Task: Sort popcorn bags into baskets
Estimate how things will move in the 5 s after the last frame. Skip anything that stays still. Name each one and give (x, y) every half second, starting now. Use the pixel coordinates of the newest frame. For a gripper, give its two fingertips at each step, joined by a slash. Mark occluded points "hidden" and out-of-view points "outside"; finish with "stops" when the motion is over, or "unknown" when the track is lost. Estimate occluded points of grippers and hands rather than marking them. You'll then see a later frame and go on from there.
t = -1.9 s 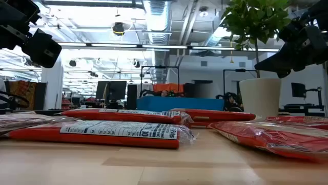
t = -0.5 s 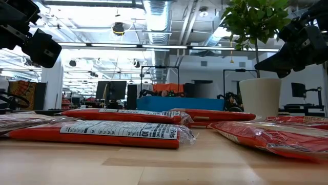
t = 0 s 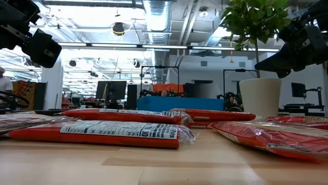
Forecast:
robot's left gripper: (49, 36)/(22, 17) (49, 36)/(22, 17) (49, 36)/(22, 17) (81, 46)/(77, 30) (82, 51)/(82, 35) (84, 30)/(81, 12) (77, 15)/outside (79, 8)/outside (82, 32)/(82, 20) (94, 61)/(96, 55) (110, 74)/(110, 70)
robot's right gripper: (256, 69)/(256, 70) (256, 69)/(256, 70) (256, 69)/(256, 70) (256, 67)/(255, 68) (253, 58)/(253, 60) (251, 46)/(251, 50) (250, 41)/(249, 54) (248, 14)/(247, 29) (238, 21)/(241, 31) (233, 43)/(236, 50) (230, 57)/(233, 62)

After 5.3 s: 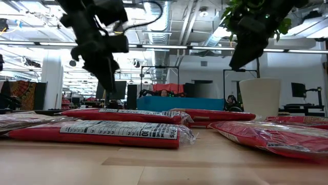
red popcorn bag: hidden hidden hidden hidden hidden hidden hidden (109, 84) (128, 79) (126, 102) hidden
robot's left gripper: (117, 93)/(112, 92) (115, 129)/(108, 131) (93, 124)/(93, 124) (103, 79)/(103, 79) (98, 87)/(93, 83) (102, 129)/(90, 132) (90, 127)/(90, 127) (113, 68)/(113, 68) (143, 60)/(143, 60) (150, 53)/(150, 53) (84, 49)/(85, 43)
robot's right gripper: (230, 67)/(233, 71) (230, 81)/(233, 84) (231, 82)/(234, 85) (231, 81)/(233, 84) (231, 81)/(233, 84) (231, 81)/(232, 84) (231, 80)/(232, 84) (230, 80)/(232, 84) (230, 80)/(232, 84) (231, 80)/(232, 84) (227, 78)/(229, 82)

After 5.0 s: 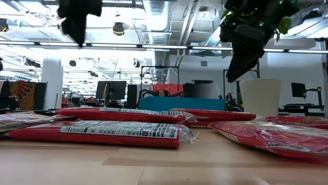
red popcorn bag: hidden hidden hidden hidden hidden hidden hidden hidden hidden (109, 99) (131, 73)
robot's left gripper: (84, 49)/(85, 43) (94, 94)/(95, 93) (80, 127)/(82, 130) (84, 116)/(84, 116) (115, 69)/(115, 69) (107, 77)/(111, 73) (92, 109)/(104, 100) (94, 123)/(106, 114) (100, 134)/(101, 133) (111, 101)/(111, 101) (131, 61)/(131, 61)
robot's right gripper: (227, 78)/(229, 82) (225, 77)/(227, 81) (224, 76)/(226, 81) (224, 76)/(226, 81) (224, 76)/(226, 81) (224, 76)/(227, 81) (224, 76)/(227, 81) (223, 75)/(226, 80) (223, 75)/(226, 80) (223, 75)/(226, 80) (220, 71)/(224, 77)

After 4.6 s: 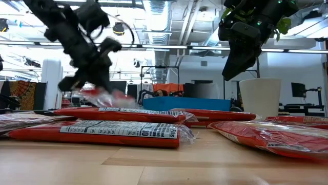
red popcorn bag: (109, 99) (136, 67) (159, 76) (182, 86) (199, 94) hidden hidden hidden hidden hidden hidden
red popcorn bag: (212, 115) (212, 115) (212, 115) (212, 115) (212, 115) (212, 115) (212, 115) (212, 115) (212, 115) (212, 115) (202, 115)
robot's left gripper: (113, 91)/(113, 91) (133, 58)/(133, 58) (151, 64)/(151, 64) (181, 78)/(181, 78) (187, 89)/(187, 89) (187, 92)/(191, 86) (201, 63)/(205, 50) (145, 36)/(148, 20) (104, 63)/(110, 47) (99, 82)/(107, 67) (113, 96)/(122, 83)
robot's right gripper: (223, 75)/(225, 80) (219, 68)/(222, 74) (219, 53)/(223, 59) (222, 42)/(225, 49) (222, 42)/(225, 49) (222, 42)/(225, 48) (233, 47)/(235, 53) (245, 53)/(246, 60) (251, 85)/(257, 90) (253, 109)/(259, 110) (235, 116)/(241, 118)

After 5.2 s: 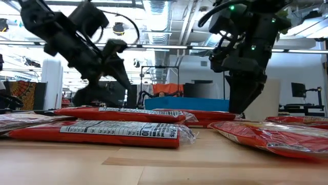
red popcorn bag: (196, 115) (193, 115) (192, 115) (192, 115) (191, 115) (191, 115) (191, 115) (190, 115) (190, 115) (183, 113) (178, 106)
robot's left gripper: (122, 106)/(131, 92) (147, 117)/(156, 100) (144, 123)/(154, 107) (136, 131)/(148, 115) (126, 128)/(137, 116) (132, 122)/(144, 108) (137, 122)/(151, 103) (148, 120)/(162, 100) (151, 117)/(164, 97) (152, 115)/(164, 96) (156, 107)/(156, 106)
robot's right gripper: (230, 115)/(235, 117) (226, 114)/(232, 116) (221, 112)/(227, 114) (221, 112)/(227, 114) (219, 111)/(225, 114) (217, 110)/(223, 113) (213, 108)/(220, 111) (213, 108)/(220, 111) (231, 111)/(234, 111) (223, 119)/(225, 119) (219, 116)/(221, 116)

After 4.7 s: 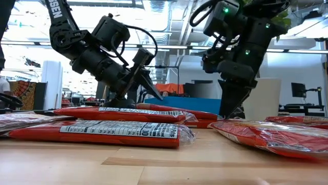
red popcorn bag: (178, 112) (178, 102) (173, 61) (169, 59) (168, 80) (167, 94) hidden hidden hidden hidden hidden
red popcorn bag: (191, 123) (191, 123) (191, 123) (191, 123) (191, 123) (191, 123) (191, 123) (191, 123) (190, 123) (189, 123) (183, 122)
robot's left gripper: (152, 114)/(161, 100) (155, 102)/(155, 102) (153, 48)/(153, 47) (156, 42)/(156, 42) (163, 68)/(163, 68) (160, 87)/(160, 86) (154, 87)/(157, 82) (148, 48)/(151, 33) (139, 86)/(148, 70) (135, 114)/(147, 100) (149, 124)/(162, 108)
robot's right gripper: (220, 118)/(222, 118) (221, 104)/(223, 105) (227, 83)/(229, 85) (225, 83)/(227, 84) (225, 82)/(227, 84) (225, 82)/(227, 84) (226, 82)/(227, 84) (233, 88)/(234, 90) (243, 108)/(245, 108) (236, 126)/(238, 126) (228, 125)/(230, 125)

